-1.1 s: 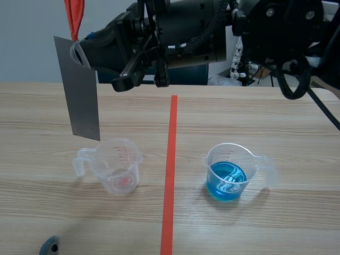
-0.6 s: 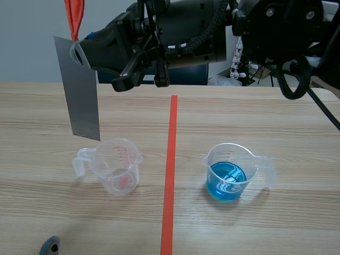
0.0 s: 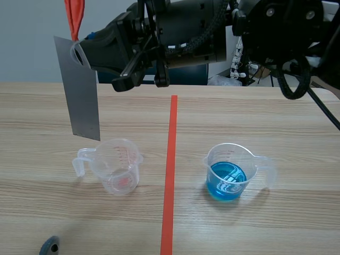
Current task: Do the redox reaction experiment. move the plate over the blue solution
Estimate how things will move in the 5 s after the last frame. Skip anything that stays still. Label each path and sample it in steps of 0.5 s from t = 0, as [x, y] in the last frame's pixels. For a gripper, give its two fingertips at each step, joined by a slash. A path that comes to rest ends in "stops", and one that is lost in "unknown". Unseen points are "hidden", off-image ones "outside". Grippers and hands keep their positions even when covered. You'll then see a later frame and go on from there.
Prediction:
metal plate with red tab: [80, 83] [108, 82] [145, 77] [195, 70] [246, 73] [268, 85] [259, 85] [253, 86] [259, 89] stops
robot's left gripper: outside/[49, 241] outside/[43, 247] outside outside [3, 126]/[3, 126] [69, 122]/[69, 122] [115, 130]/[115, 130] [165, 135]/[165, 135] [163, 141]/[163, 141] [176, 143]/[176, 143] [178, 145]/[178, 145]
robot's right gripper: [84, 49]/[85, 49] [115, 50]/[115, 50] [149, 45]/[149, 45] [212, 35]/[212, 34] [271, 29]/[271, 28] [291, 52]/[291, 52] [280, 55]/[280, 54] [273, 59]/[273, 59] [280, 60]/[280, 59] stops

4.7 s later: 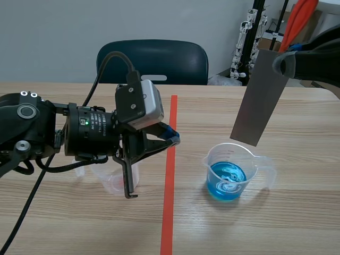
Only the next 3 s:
robot's left gripper: [176, 141]/[176, 141] [181, 147]/[181, 147] stops

